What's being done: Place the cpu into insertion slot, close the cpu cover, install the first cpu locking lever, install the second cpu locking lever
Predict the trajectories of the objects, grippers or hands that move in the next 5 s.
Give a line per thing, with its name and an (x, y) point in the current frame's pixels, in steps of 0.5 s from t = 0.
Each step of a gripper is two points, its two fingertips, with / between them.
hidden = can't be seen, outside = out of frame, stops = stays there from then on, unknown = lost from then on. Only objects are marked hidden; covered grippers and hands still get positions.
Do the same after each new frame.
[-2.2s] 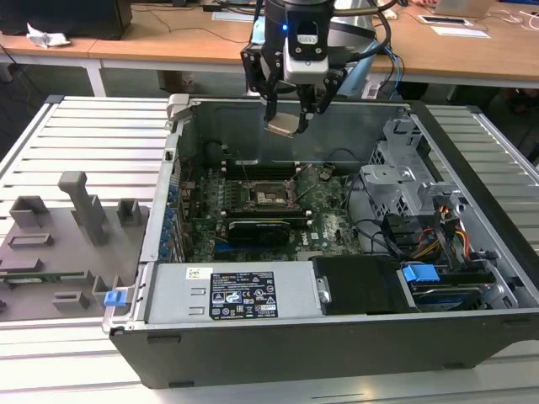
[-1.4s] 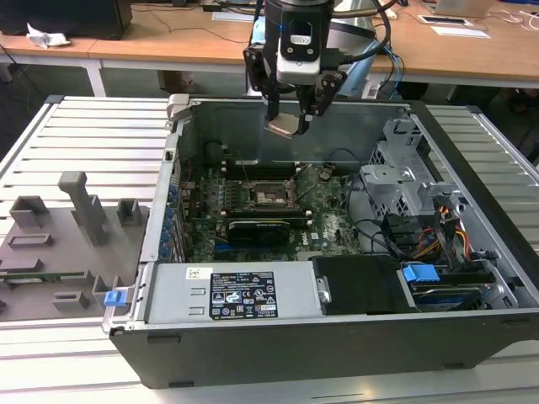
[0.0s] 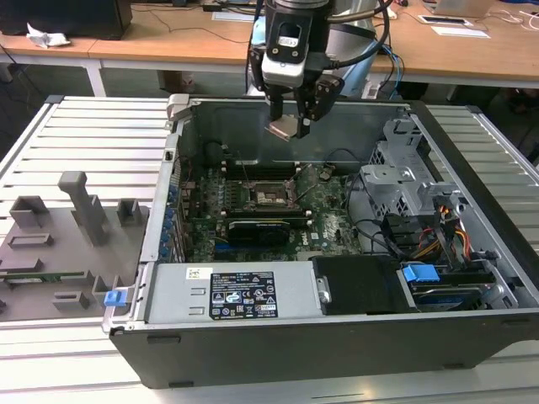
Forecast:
silver CPU chip: (285, 127) (284, 128) (284, 129) (284, 130) (284, 131) (283, 132) (283, 133) (282, 135) (281, 136) stops
gripper: (300, 138)/(278, 124) (300, 139)/(279, 125) (300, 140)/(280, 125) (298, 141)/(280, 126) (297, 143)/(280, 127) (296, 144)/(280, 128) (295, 146)/(280, 129) (294, 148)/(280, 131) (293, 150)/(281, 132) stops

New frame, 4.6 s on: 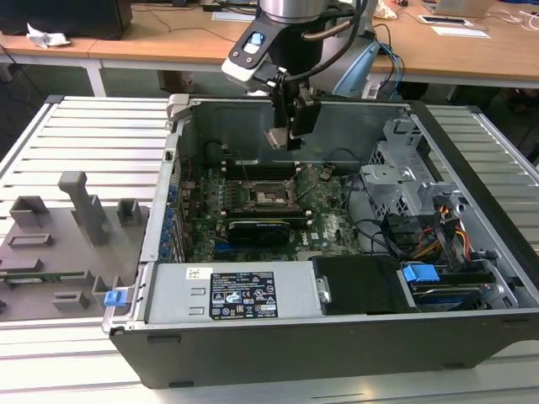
silver CPU chip: (280, 138) (280, 140) (279, 142) (278, 146) (276, 150) (276, 152) (275, 154) (275, 157) stops
gripper: (292, 151)/(282, 133) (291, 153)/(283, 135) (289, 155)/(283, 137) (286, 158)/(281, 140) (284, 163)/(280, 145) (283, 168)/(279, 150) (283, 169)/(279, 151) stops

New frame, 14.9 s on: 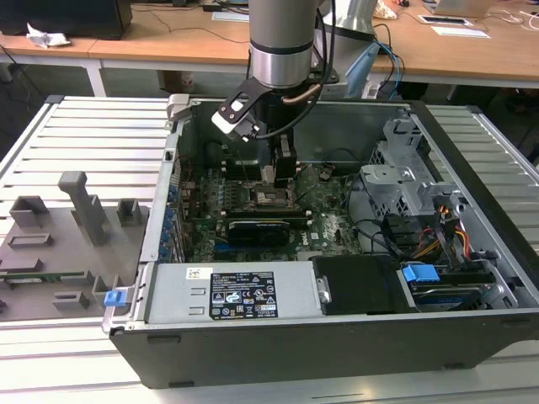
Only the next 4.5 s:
gripper: (280, 188)/(277, 170) (280, 189)/(277, 170) (280, 189)/(277, 171) (280, 190)/(277, 171) (280, 190)/(277, 172) (280, 191)/(277, 173) (279, 193)/(276, 174) (278, 193)/(275, 175) (277, 195)/(274, 177) (276, 198)/(274, 180)

